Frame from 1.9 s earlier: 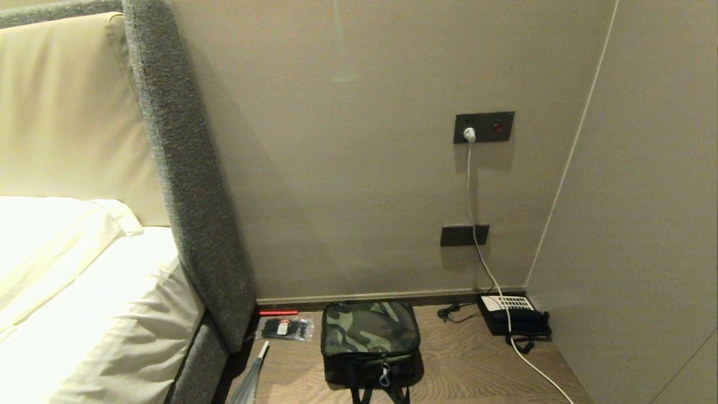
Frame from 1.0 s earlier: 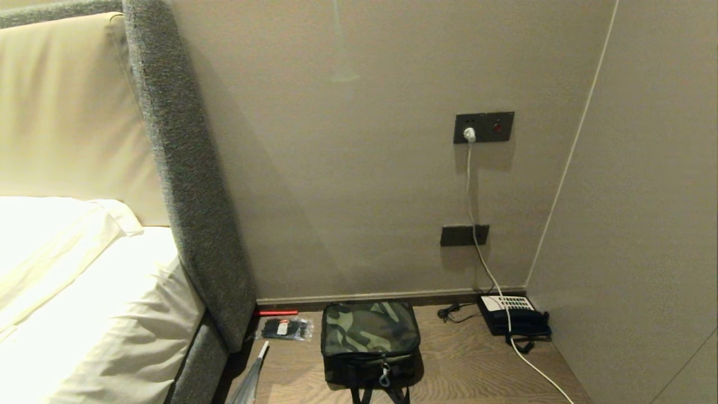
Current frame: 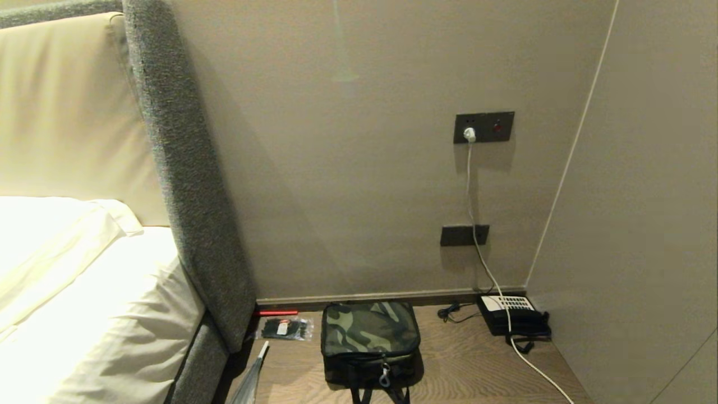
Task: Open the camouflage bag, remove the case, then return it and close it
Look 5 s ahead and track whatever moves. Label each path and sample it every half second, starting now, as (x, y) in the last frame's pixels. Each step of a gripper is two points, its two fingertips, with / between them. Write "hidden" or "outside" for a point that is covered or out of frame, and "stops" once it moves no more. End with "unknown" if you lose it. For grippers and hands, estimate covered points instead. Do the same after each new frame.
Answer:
camouflage bag: (371, 342) (371, 342) (371, 342) (371, 339) (371, 325) (370, 309) (370, 292) (369, 276) (369, 260) (369, 244) (369, 229)

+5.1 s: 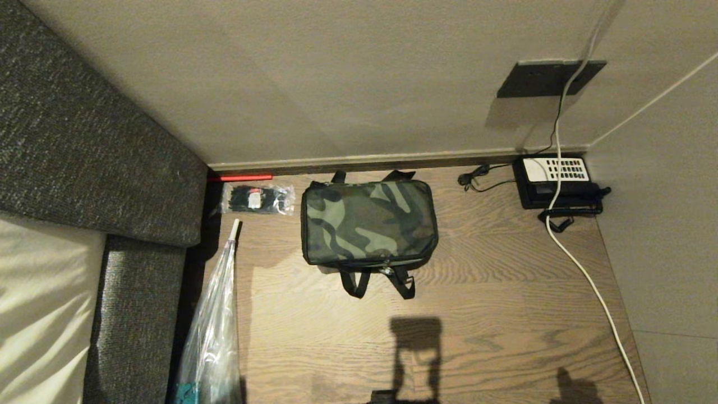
camouflage bag: (369, 226) (369, 211) stops
robot's right gripper: outside outside outside outside outside outside outside outside (606, 287)/(607, 288) (480, 253)/(481, 253) (442, 273)/(443, 273)

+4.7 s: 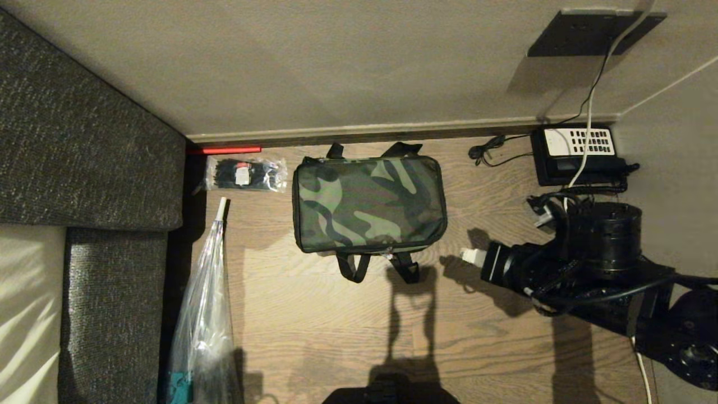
robot's right gripper: (460, 258)/(461, 258) (427, 282)/(428, 282) (396, 275)/(420, 270) (374, 255)/(406, 253) (370, 268)/(406, 268) (364, 262)/(400, 265) (361, 252)/(396, 255) (360, 250)/(394, 255) (368, 255)/(386, 257) (377, 253)/(378, 254) (384, 260)/(385, 260)

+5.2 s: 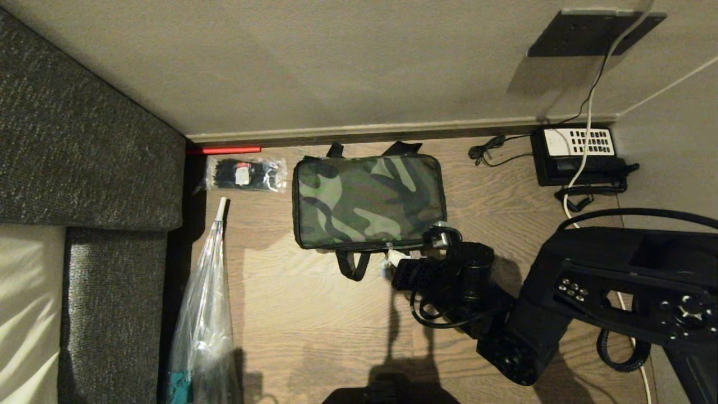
robot's right gripper: (388, 258)/(389, 258) (401, 254)/(402, 254) (395, 262)/(404, 261) (399, 260)/(404, 260) (375, 264)/(404, 260) (366, 254)/(397, 255) (364, 246)/(396, 251) (362, 259)/(395, 261) (359, 265)/(394, 257) (358, 254)/(392, 247) (359, 252)/(393, 247)

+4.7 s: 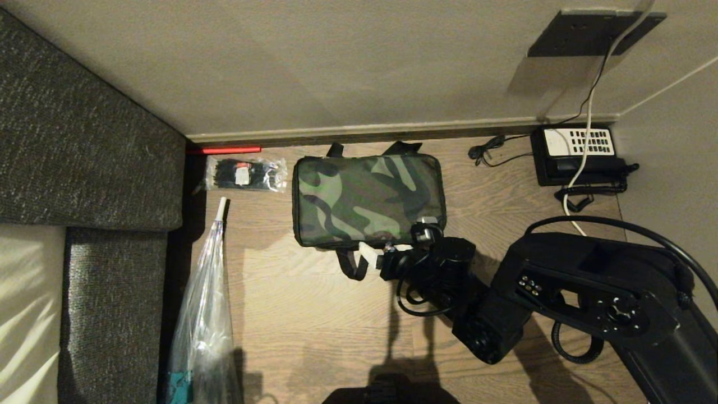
robot's right gripper: (358, 251)/(392, 246) (358, 251)/(392, 247) (368, 248)/(384, 246) (376, 248)/(377, 247) (383, 251)/(384, 251) (392, 253)/(393, 253) (394, 254)/(396, 254) (382, 264)/(403, 258) (376, 269)/(405, 258) (376, 257)/(408, 248) (387, 254)/(397, 251)

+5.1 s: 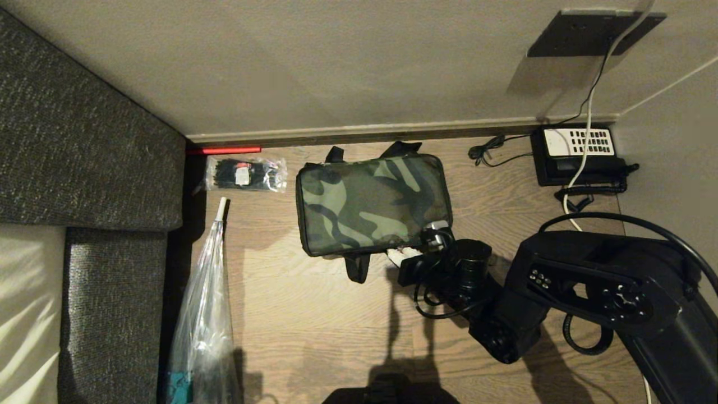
robot's right gripper: (388, 255)/(397, 253) (396, 256)/(397, 256) (401, 255)/(402, 254) (413, 250)/(414, 250) (426, 250)/(427, 249) (442, 247)/(442, 247) (454, 242)/(455, 242) (456, 239)/(457, 239) (460, 237)/(461, 237) (458, 228)/(458, 228) (458, 225)/(459, 225)

